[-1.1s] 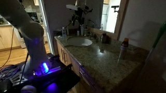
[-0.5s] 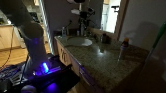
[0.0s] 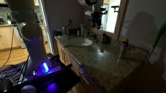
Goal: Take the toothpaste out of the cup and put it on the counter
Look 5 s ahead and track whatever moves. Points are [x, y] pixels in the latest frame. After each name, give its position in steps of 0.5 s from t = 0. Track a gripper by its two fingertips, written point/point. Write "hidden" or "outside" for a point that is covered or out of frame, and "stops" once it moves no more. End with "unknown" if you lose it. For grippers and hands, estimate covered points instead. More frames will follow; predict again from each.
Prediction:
toothpaste tube: [104, 38] [104, 38] [104, 38] [104, 38] [104, 38] [104, 38] [105, 32] [107, 27] [110, 34] [114, 41] [117, 47]
black robot gripper: [94, 27]/[99, 29] [98, 29]/[101, 31] [102, 30]/[104, 33] [104, 32]/[105, 34] [104, 33]/[106, 35] [105, 34]/[105, 35] [105, 28]/[106, 29] [106, 23]/[107, 24] [109, 29]/[110, 30] [113, 36]/[114, 37] [116, 41]/[117, 42]

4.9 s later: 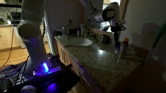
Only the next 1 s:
black robot gripper: [116, 42]/[117, 43] [116, 37]/[118, 39] [117, 32]/[119, 35]

